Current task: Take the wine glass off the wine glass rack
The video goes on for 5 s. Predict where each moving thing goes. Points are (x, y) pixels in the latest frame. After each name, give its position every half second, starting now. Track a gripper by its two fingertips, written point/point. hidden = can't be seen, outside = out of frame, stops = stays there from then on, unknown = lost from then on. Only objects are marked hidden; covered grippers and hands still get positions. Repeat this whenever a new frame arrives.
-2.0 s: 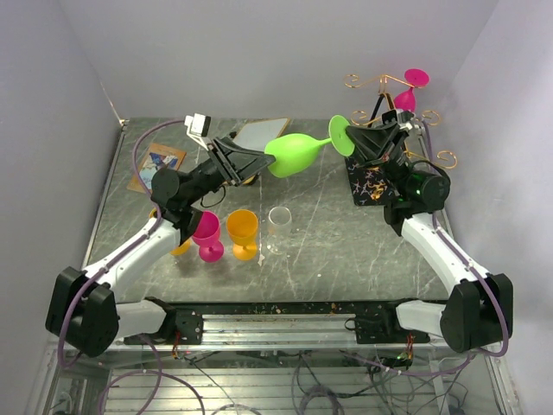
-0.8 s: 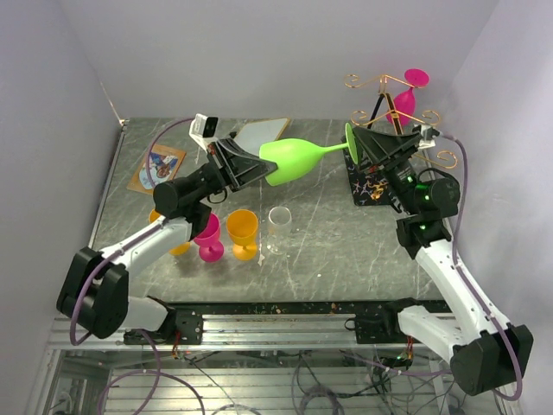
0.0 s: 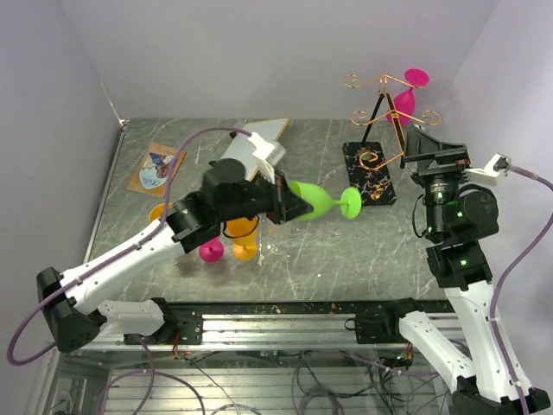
green plastic wine glass: (318, 201) (306, 247) (273, 260) (253, 266) (249, 268) stops
robot's left gripper: (312, 209)/(312, 209) (309, 258)/(309, 258) (277, 270)/(277, 270) (258, 278)/(258, 278) (250, 276)/(254, 279) (247, 248)/(265, 261) (264, 165)/(290, 176) (250, 154)/(275, 163) (245, 149)/(270, 160) stops
robot's right gripper: (411, 125)/(420, 143) (418, 128)/(429, 147) (417, 128)/(429, 148) (413, 128)/(425, 148) (407, 127)/(420, 147) (403, 130)/(417, 150) (403, 125)/(419, 145) (392, 88)/(410, 112) (411, 68)/(423, 91) (413, 69)/(420, 88) (421, 72)/(427, 90)

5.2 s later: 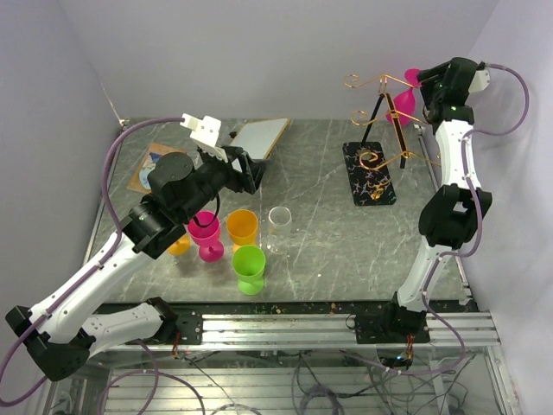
robot's right gripper: (421, 74)/(425, 90) (423, 76)/(426, 88) (422, 79)/(424, 87) (424, 75)/(427, 85) (424, 73)/(427, 83) (429, 74)/(432, 84) (427, 77)/(429, 85) (427, 75)/(429, 83) (427, 72)/(429, 80) (426, 73)/(427, 78) (423, 75)/(424, 78)

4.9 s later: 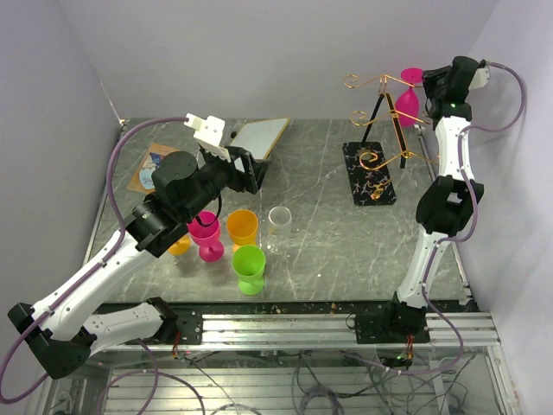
pink plastic wine glass: (409, 99) (412, 100) (416, 100) (420, 100) (423, 100) (421, 100) (412, 94) (401, 80) (402, 51) (370, 47) (330, 89)
robot's right gripper: (424, 74)/(425, 78) (423, 75)/(423, 76) (428, 75)/(428, 76) (430, 76)/(430, 77) (432, 77)/(432, 78) (431, 79)/(432, 80) (423, 70)/(424, 71) (414, 60)/(414, 61) (416, 34)/(416, 35) (383, 22)/(383, 22) (347, 94)/(347, 94)

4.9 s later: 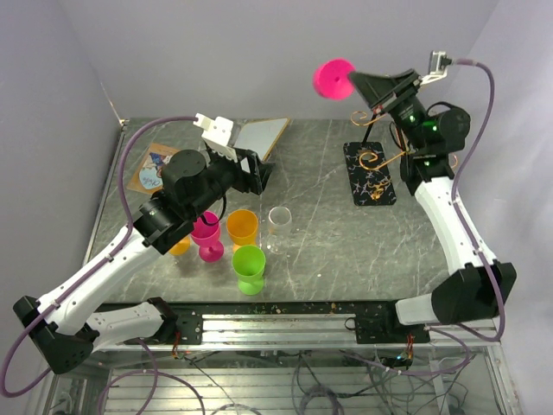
pink plastic wine glass: (334, 79) (322, 115) (314, 142) (312, 153) (307, 160) (299, 174) (311, 225) (302, 253) (285, 254) (281, 255) (280, 255)
robot's left gripper: (248, 152)/(274, 163) (249, 150)/(272, 158) (274, 148)/(277, 147) (288, 157)/(283, 157) (288, 164)/(288, 164) (284, 178)/(284, 178) (312, 229)/(312, 229) (309, 264)/(309, 264) (294, 267)/(294, 267) (287, 267)/(292, 271) (281, 250)/(299, 265)
robot's right gripper: (351, 72)/(351, 72) (345, 123)/(344, 123) (355, 132)/(355, 132) (360, 140)/(359, 140) (362, 142)/(355, 143) (368, 132)/(370, 141) (403, 130)/(424, 144) (414, 136)/(437, 149) (409, 137)/(434, 150) (404, 140)/(429, 151) (390, 146)/(418, 153)

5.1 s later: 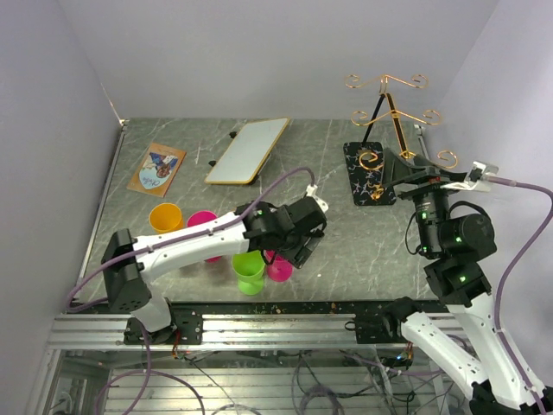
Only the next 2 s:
robot's left gripper: (282, 244)/(301, 259) (269, 204)/(294, 220) (217, 135)/(253, 144) (160, 128)/(197, 134) (160, 130)/(197, 135)
robot's right gripper: (387, 147)/(416, 154) (379, 147)/(411, 152) (387, 140)/(423, 143) (396, 140)/(432, 143) (393, 137)/(429, 139)

